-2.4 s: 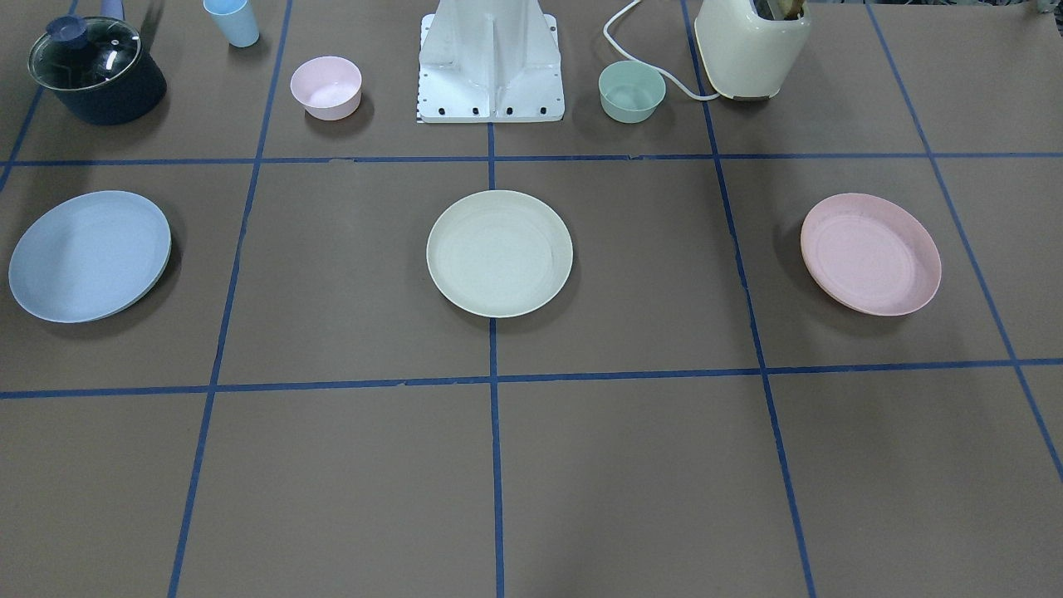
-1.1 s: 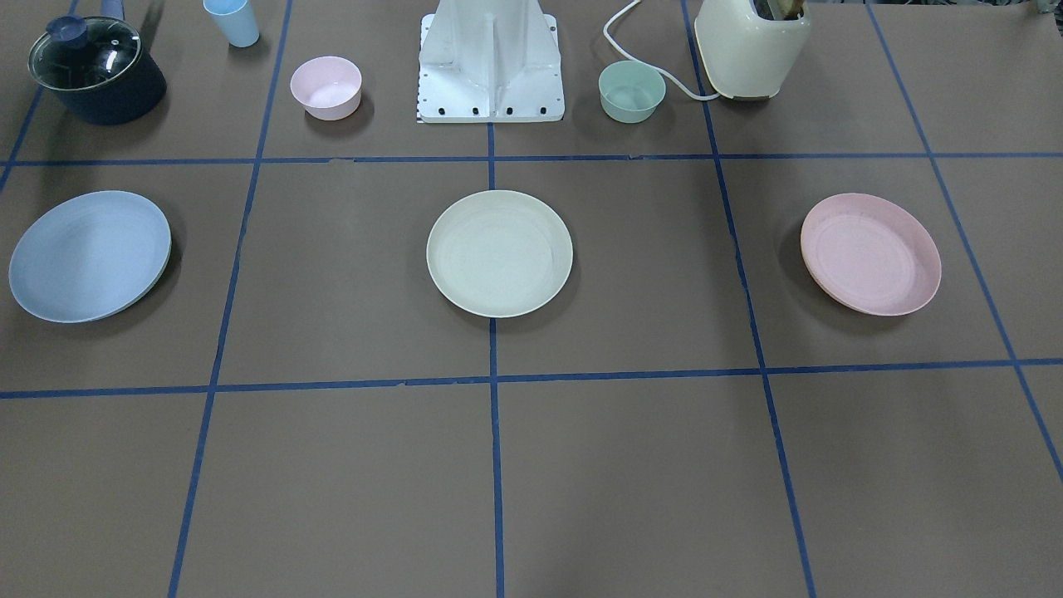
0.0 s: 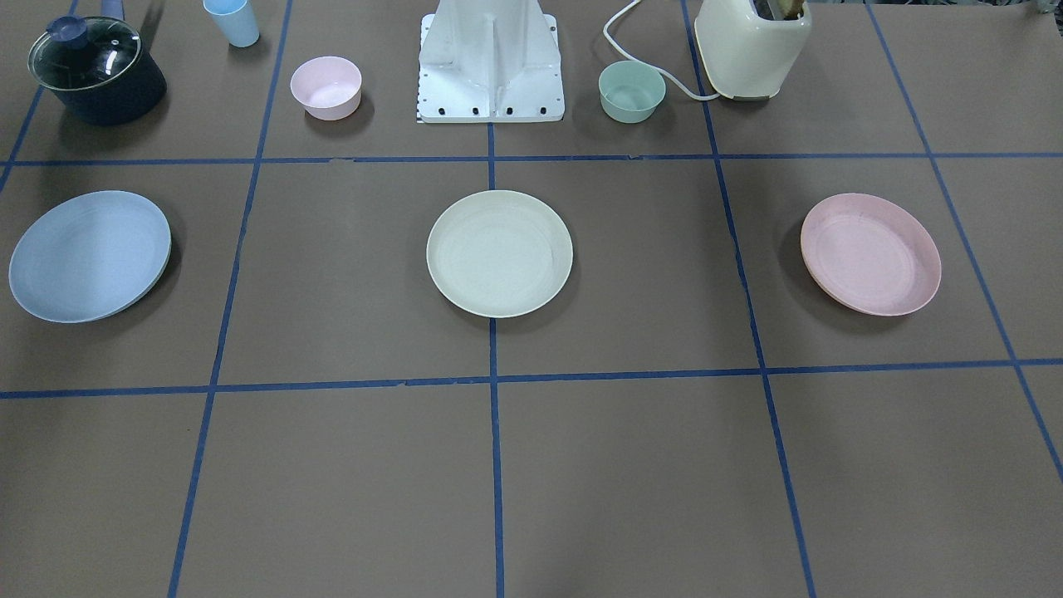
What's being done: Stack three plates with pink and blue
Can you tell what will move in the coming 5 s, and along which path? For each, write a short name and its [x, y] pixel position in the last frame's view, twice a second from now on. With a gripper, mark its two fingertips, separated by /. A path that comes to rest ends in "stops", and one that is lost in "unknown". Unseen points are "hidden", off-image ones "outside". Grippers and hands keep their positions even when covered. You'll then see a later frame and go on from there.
pink plate: [870, 254] [870, 254] [870, 254] [870, 254] [870, 254] [860, 248] [823, 240] [742, 228] [645, 226] [525, 238] [493, 244]
robot's left gripper: outside outside outside/[1014, 237] [1008, 261]/[955, 246] [959, 264]/[914, 252] [926, 263]/[917, 261] [903, 254]/[900, 252] [858, 240]/[855, 239] [699, 238]/[697, 237] [578, 244]/[576, 243] [571, 244]/[553, 242]

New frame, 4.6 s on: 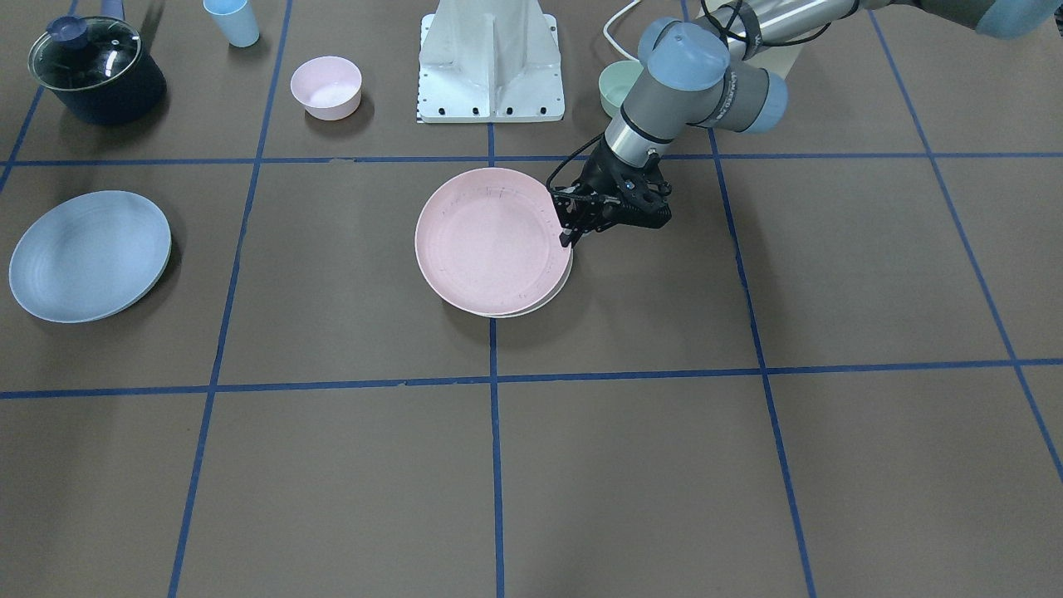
blue plate: [90, 256] [90, 256] [90, 256] [90, 256] [91, 256] [104, 256] [117, 257] [147, 259] [226, 264] [317, 259] [414, 246]
robot's left gripper: [568, 244]/[565, 243] [578, 244]/[549, 240] [656, 238]/[599, 222] [877, 265]/[807, 239] [1004, 268]/[927, 241] [1010, 264]/[933, 237] [1010, 262]/[933, 235] [1003, 258]/[927, 230] stops
robot's right gripper: outside outside outside [42, 239]/outside [39, 252]/outside [36, 255]/outside [32, 261]/[29, 261] [70, 272]/[67, 273] [187, 277]/[185, 278] [367, 251]/[364, 252] [440, 225]/[438, 226]

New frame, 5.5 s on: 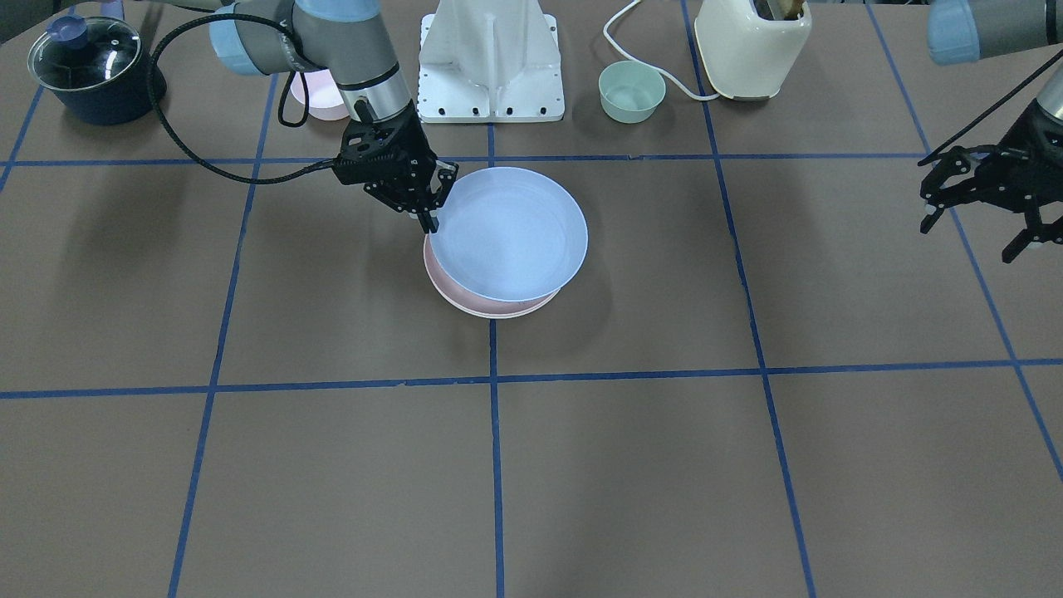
robot's left gripper: [1001, 257]/[925, 230] [1001, 257]/[925, 230] [1017, 255]/[941, 230] outside/[1033, 230] outside outside outside outside stops
robot's right gripper: [431, 231]/[428, 231] [437, 227]/[406, 228] [384, 242]/[317, 248] [160, 267]/[77, 287] outside outside outside outside stops

